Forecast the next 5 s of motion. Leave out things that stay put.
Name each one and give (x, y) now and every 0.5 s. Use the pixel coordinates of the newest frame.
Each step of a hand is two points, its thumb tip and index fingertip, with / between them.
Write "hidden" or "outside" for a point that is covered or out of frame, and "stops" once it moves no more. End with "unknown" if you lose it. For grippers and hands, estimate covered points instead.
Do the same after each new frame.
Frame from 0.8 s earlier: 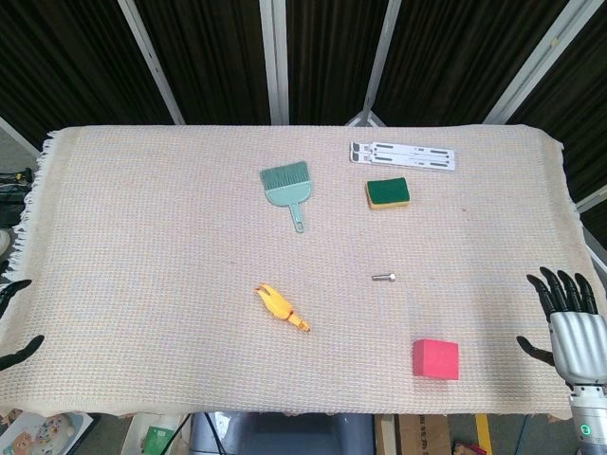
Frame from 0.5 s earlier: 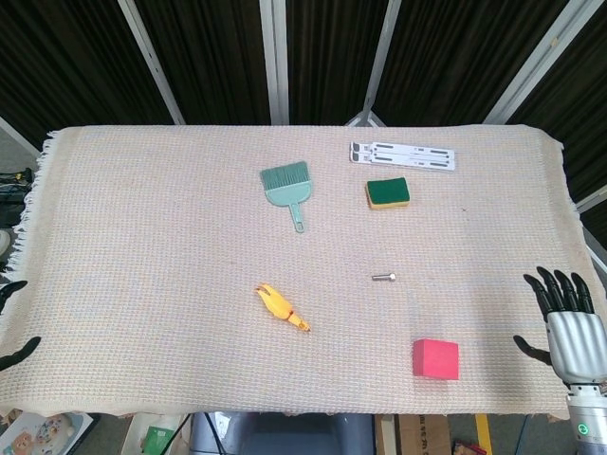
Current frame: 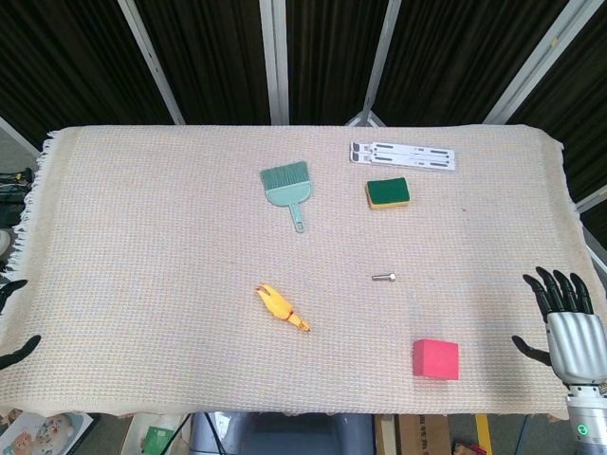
right robot hand: (513, 337)/(524, 276) (499, 326)/(506, 265) (458, 294)/(451, 237) (403, 300)/(394, 260) (391, 292)/(381, 254) (383, 288)/(377, 260) (378, 286)/(376, 270) (377, 287)/(376, 271) (378, 284)/(377, 273) stops

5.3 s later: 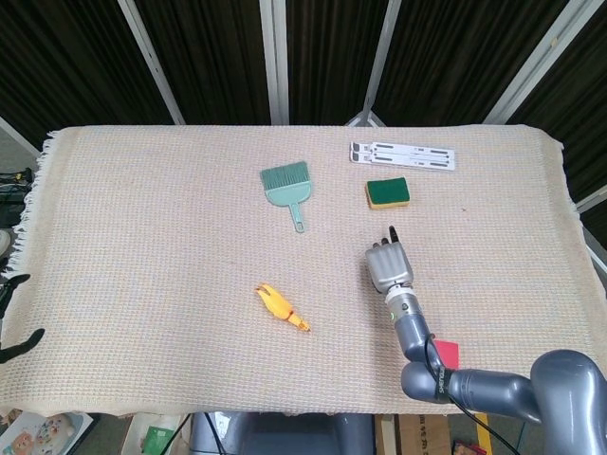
left robot hand: (44, 330)/(29, 276) (46, 332)/(34, 278) (49, 333)/(39, 281) (50, 334)/(41, 283) (51, 334)/(42, 283) (51, 334)/(41, 283) (50, 334)/(40, 283) (51, 334)/(42, 283) (50, 334)/(41, 282) (49, 333)/(39, 282) (47, 331)/(35, 281)
right robot hand: (379, 282)/(377, 274) (379, 282)/(377, 274) (379, 282)/(377, 274) (379, 280)/(378, 273) (381, 274)/(381, 267) (389, 268)/(390, 261) (389, 271)/(389, 264) (394, 270)/(393, 263) (405, 282)/(394, 231) (432, 246)/(431, 185) (537, 295)/(569, 233)

